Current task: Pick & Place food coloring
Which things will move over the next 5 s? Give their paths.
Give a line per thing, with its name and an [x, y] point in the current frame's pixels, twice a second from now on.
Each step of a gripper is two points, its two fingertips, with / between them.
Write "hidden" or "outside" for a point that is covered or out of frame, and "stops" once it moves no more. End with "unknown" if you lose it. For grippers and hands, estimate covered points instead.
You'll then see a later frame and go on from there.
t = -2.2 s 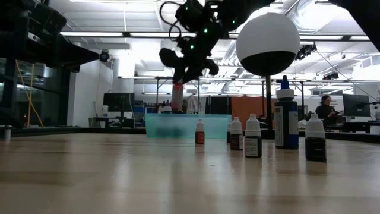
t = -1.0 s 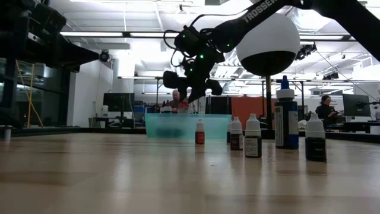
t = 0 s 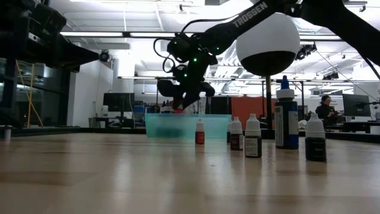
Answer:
robot's right gripper: [175, 108]/[181, 108] [174, 109]/[181, 109] [174, 109]/[185, 108] [173, 95]/[186, 95] [174, 62]/[184, 65] [197, 27]/[202, 35] [260, 27]/[257, 40] [311, 62]/[299, 74] [300, 80]/[284, 86] [297, 95]/[278, 98] [292, 96]/[279, 98]

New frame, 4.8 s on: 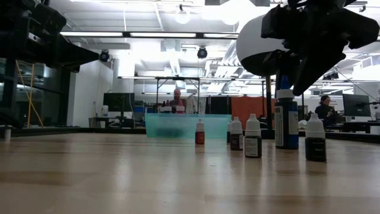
large blue food coloring bottle: [286, 113] [286, 113] [260, 67] [211, 32] [189, 64] [194, 78] [194, 101] [192, 109] [192, 112] [193, 117] [193, 118]
robot's right gripper: [294, 95]/[277, 98] [287, 95]/[280, 97] [262, 54]/[258, 58] [213, 13]/[213, 18] [189, 50]/[193, 53] [192, 68]/[195, 69] [192, 92]/[195, 92] [190, 99]/[194, 99] [188, 101]/[192, 101] [189, 107]/[193, 107] [189, 108]/[196, 108]

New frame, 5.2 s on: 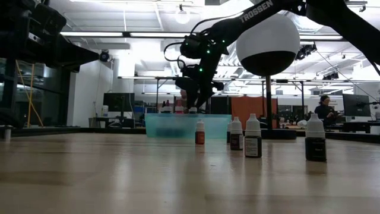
robot's right gripper: [189, 108]/[197, 107] [185, 89]/[195, 89] [183, 57]/[189, 60] [222, 51]/[219, 55] [239, 74]/[233, 82] [244, 114]/[240, 115] [239, 119]/[234, 119] [234, 121]/[231, 122] [234, 123]/[232, 123] [233, 129]/[231, 129] [229, 126]/[228, 126]

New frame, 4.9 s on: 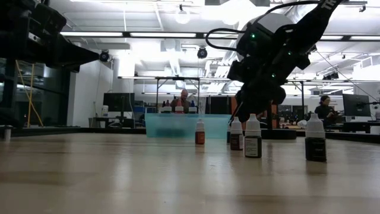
small dark food coloring bottle: [230, 131] [230, 131] [230, 131] [214, 108] [196, 95] [189, 112] [195, 120] [196, 123] [195, 126] [194, 128] hidden
robot's right gripper: [230, 126]/[228, 126] [229, 126]/[228, 126] [229, 126]/[229, 126] [215, 108]/[215, 109] [194, 79]/[195, 79] [187, 105]/[189, 105] [193, 116]/[195, 116] [193, 116]/[195, 116] [191, 123]/[193, 123] [189, 125]/[192, 125] [187, 126]/[195, 126]

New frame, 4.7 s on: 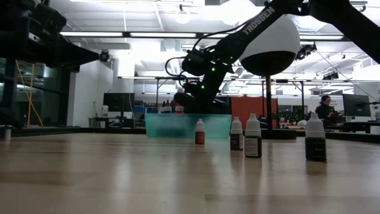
small red food coloring bottle: [200, 132] [200, 132] [200, 132] [200, 132] [200, 132] [200, 132] [200, 132] [200, 132] [200, 132] [202, 129] [200, 109]
robot's right gripper: [189, 126]/[193, 127] [188, 124]/[196, 124] [188, 102]/[195, 103] [181, 75]/[185, 81] [208, 82]/[203, 86] [208, 102]/[203, 104] [203, 121]/[200, 123] [201, 123]/[198, 125] [200, 126]/[198, 127] [201, 130]/[201, 130] [200, 105]/[200, 106]

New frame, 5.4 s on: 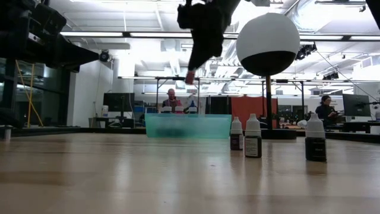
small red food coloring bottle: [191, 74] [192, 74] [198, 105] [202, 123] [204, 128] [203, 127] [202, 128] hidden hidden hidden hidden
robot's right gripper: [190, 70]/[191, 71] [194, 71]/[196, 72] [200, 103]/[202, 103] [199, 120]/[202, 120] [201, 123]/[203, 123] [200, 123]/[202, 123] [198, 123]/[201, 122] [197, 126]/[200, 126] [197, 126]/[199, 126] [195, 126]/[202, 126] [193, 117]/[201, 117]

